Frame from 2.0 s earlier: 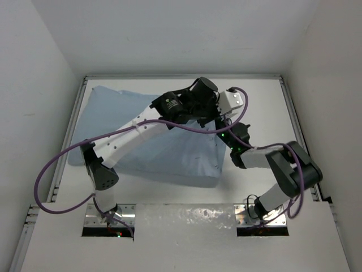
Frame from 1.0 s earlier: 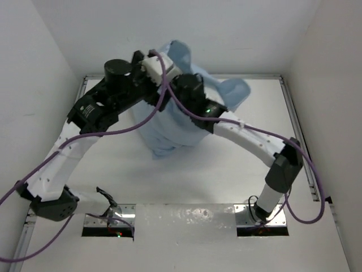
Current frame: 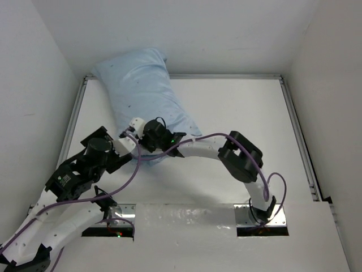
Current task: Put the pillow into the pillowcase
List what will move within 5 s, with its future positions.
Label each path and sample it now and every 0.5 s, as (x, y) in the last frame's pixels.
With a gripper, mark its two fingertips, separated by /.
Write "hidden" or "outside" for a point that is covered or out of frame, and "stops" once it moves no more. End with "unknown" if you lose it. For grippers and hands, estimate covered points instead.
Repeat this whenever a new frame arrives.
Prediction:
light blue pillowcase: (144, 105) (147, 108) (147, 109) (147, 109) (148, 108) (149, 107) (150, 106) (151, 106) (153, 110) (155, 116) (154, 116)
white pillow: (144, 102) hidden hidden hidden hidden hidden hidden hidden (151, 107) (152, 112) (151, 112)
robot's left gripper: (98, 135)/(115, 154) (129, 124)/(140, 146) (161, 133)/(167, 154) (163, 132)/(169, 151) (163, 138)/(164, 139) (169, 114)/(170, 115) (171, 119)/(172, 120) (181, 114)/(183, 115) (187, 115)/(188, 116) (181, 133)/(182, 134) (187, 131)/(187, 132)
robot's right gripper: (143, 143)/(143, 143) (167, 167)/(178, 150) (208, 165)/(226, 157) (211, 162)/(229, 156) (209, 162)/(225, 155) (190, 147)/(193, 145) (184, 127)/(189, 126) (185, 114)/(201, 117) (199, 119)/(199, 120) (223, 141)/(224, 141) (206, 138)/(220, 135)

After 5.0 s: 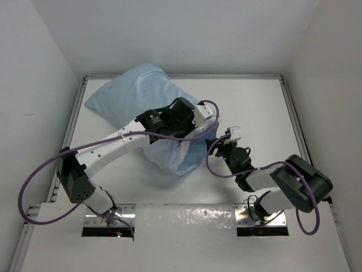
light blue pillowcase: (154, 116) (150, 117) (154, 114) (160, 115) (165, 116) stops
white pillow: (152, 112) (147, 112) (151, 108) (158, 109) (163, 110) stops
robot's left gripper: (186, 131)/(187, 132) (185, 127)/(186, 128) (163, 118)/(164, 119) (169, 123)/(178, 134) (197, 142)/(197, 143) (195, 155)/(196, 159) (197, 141)/(198, 145) (203, 145)/(205, 150) (212, 152)/(213, 153) (200, 144)/(200, 145) (193, 140)/(193, 141)
robot's right gripper: (207, 139)/(220, 136) (203, 118)/(204, 118) (203, 143)/(203, 143) (200, 159)/(200, 158) (202, 154)/(202, 154) (205, 147)/(205, 147) (206, 146)/(206, 146) (207, 151)/(207, 150) (211, 152)/(212, 152) (217, 149)/(224, 148) (210, 150)/(221, 148)

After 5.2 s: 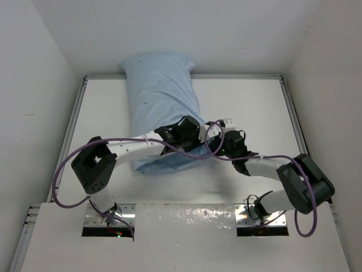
robot's left gripper: (192, 138)/(194, 144) (175, 145)/(178, 167) (182, 146)/(179, 169) (175, 132)/(178, 154) (174, 130)/(176, 135) (172, 122)/(173, 123) (178, 122)/(179, 124) (186, 123)/(187, 124) (191, 126)/(192, 127) (189, 124)/(190, 125) (192, 130)/(193, 131)
robot's right gripper: (209, 145)/(210, 145) (206, 133)/(207, 133) (205, 130)/(205, 130) (204, 130)/(204, 130) (204, 136)/(205, 136) (203, 145)/(208, 143) (193, 147)/(196, 145) (192, 131)/(197, 133) (200, 131)/(211, 137) (211, 134)/(214, 136) (211, 145)/(211, 145)

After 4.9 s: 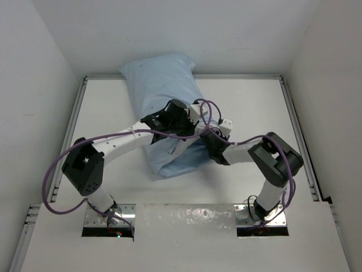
light blue pillowcase: (169, 114) (172, 116) (177, 123) (177, 124) (178, 124) (178, 124) (178, 124) (177, 125) (176, 125) (174, 123) (171, 121)
white pillow: (167, 109) (170, 112) (175, 119) (176, 120) (176, 121) (176, 121) (176, 121) hidden hidden hidden hidden
robot's left gripper: (192, 131)/(193, 133) (195, 134)/(196, 135) (204, 148)/(205, 150) (201, 135)/(204, 155) (203, 170)/(203, 172) (208, 162)/(208, 173) (212, 164)/(212, 165) (194, 162)/(195, 163) (184, 169)/(184, 169) (179, 171)/(180, 171) (193, 166)/(193, 167)
robot's right gripper: (213, 141)/(213, 141) (214, 146)/(214, 146) (220, 140)/(221, 140) (218, 144)/(218, 144) (216, 146)/(216, 146) (217, 148)/(217, 148) (220, 150)/(220, 150) (217, 142)/(227, 140) (209, 156)/(209, 156) (197, 152)/(197, 151) (192, 135)/(193, 134)

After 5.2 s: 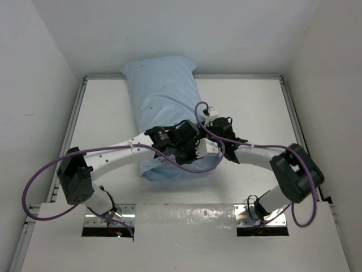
light blue pillowcase: (170, 120) (170, 115) (173, 123) (173, 123) (174, 121) (176, 119) (179, 113) (183, 103) (182, 105) (180, 99) (176, 102)
robot's left gripper: (192, 163)/(192, 164) (184, 147)/(184, 148) (178, 151)/(178, 152) (177, 158)/(177, 159) (182, 149)/(183, 154) (190, 167)/(190, 171) (182, 170)/(182, 170) (173, 124)/(173, 125) (160, 101)/(161, 102) (153, 92)/(153, 93) (138, 102)/(139, 103)
robot's right gripper: (190, 137)/(190, 137) (186, 149)/(186, 149) (198, 153)/(203, 146) (187, 162)/(192, 154) (192, 146)/(192, 146) (199, 141)/(200, 141) (209, 135)/(209, 135) (217, 121)/(217, 121) (225, 107)/(225, 107) (218, 102)/(219, 102) (232, 102)/(232, 102)

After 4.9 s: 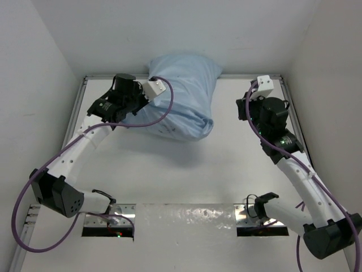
light blue pillowcase: (176, 99) (175, 109) (176, 109) (176, 104) (171, 101) (169, 106) (166, 102) (166, 102) (165, 97) (156, 92) (140, 109)
robot's left gripper: (140, 99)/(140, 100) (149, 122)/(150, 123) (154, 126)/(155, 127) (158, 97)/(158, 98) (140, 110)/(144, 115) (119, 106)/(135, 129) (126, 149)/(140, 164) (135, 138)/(146, 155) (134, 155)/(135, 156) (69, 33)/(71, 34) (40, 31)/(42, 32)
robot's right gripper: (236, 100)/(237, 100) (202, 148)/(217, 137) (199, 159)/(212, 153) (202, 130)/(202, 130) (207, 127)/(208, 127) (200, 108)/(200, 108) (189, 96)/(189, 96) (191, 94)/(191, 94) (191, 94)/(191, 94) (205, 43)/(206, 43) (191, 53)/(192, 52)

